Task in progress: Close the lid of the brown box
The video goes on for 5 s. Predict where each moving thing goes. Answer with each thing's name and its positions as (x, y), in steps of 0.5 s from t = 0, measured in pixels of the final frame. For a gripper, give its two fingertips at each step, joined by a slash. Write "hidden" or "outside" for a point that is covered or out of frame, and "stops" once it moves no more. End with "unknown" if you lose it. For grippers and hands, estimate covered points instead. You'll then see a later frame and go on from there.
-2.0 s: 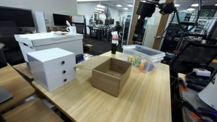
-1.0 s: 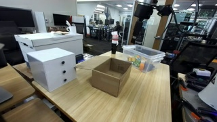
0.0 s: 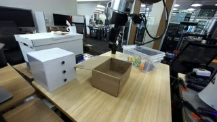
gripper: (114, 43)/(110, 48) (106, 45)/(101, 50) (98, 46)/(93, 51) (94, 48)/(88, 53) (91, 50)/(85, 55) (89, 52)/(84, 56) (88, 53)/(83, 58) (88, 56)/(83, 60) (87, 59)/(82, 63) (88, 61)/(85, 64) (90, 58)/(89, 59)

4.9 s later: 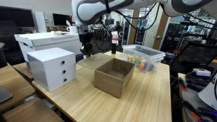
brown cardboard box: (110, 74) (111, 74) (111, 73) (111, 74) (111, 75) (111, 75) (113, 75) (117, 76) (117, 75) (127, 80) (129, 80)
gripper: (90, 58)/(89, 59) (89, 56)/(89, 56) (91, 51)/(91, 52) (94, 49)/(94, 49) (91, 52)/(90, 52) (89, 57)/(89, 57) (92, 61)/(92, 61) (97, 56)/(97, 56) (99, 50)/(99, 50) (112, 54)/(112, 54) (117, 50)/(117, 50)

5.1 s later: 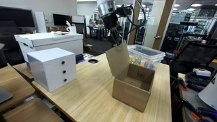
brown cardboard box: (129, 80) (131, 80) (133, 84) (133, 85) (134, 85) (134, 86) (134, 86) (134, 86) (134, 87) (131, 86) (130, 85)
gripper: (118, 50)/(118, 50) (123, 52)/(123, 52) (130, 56)/(130, 56) (134, 60)/(134, 60) (134, 66)/(134, 66) (135, 69)/(135, 69) (136, 68)/(136, 68) (139, 68)/(139, 69) (142, 71)/(142, 71) (139, 72)/(139, 72) (136, 71)/(136, 71)

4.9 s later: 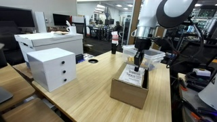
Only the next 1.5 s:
gripper: (136, 71)/(136, 71) (135, 66)/(135, 66) (134, 60)/(134, 60) (132, 50)/(131, 52)

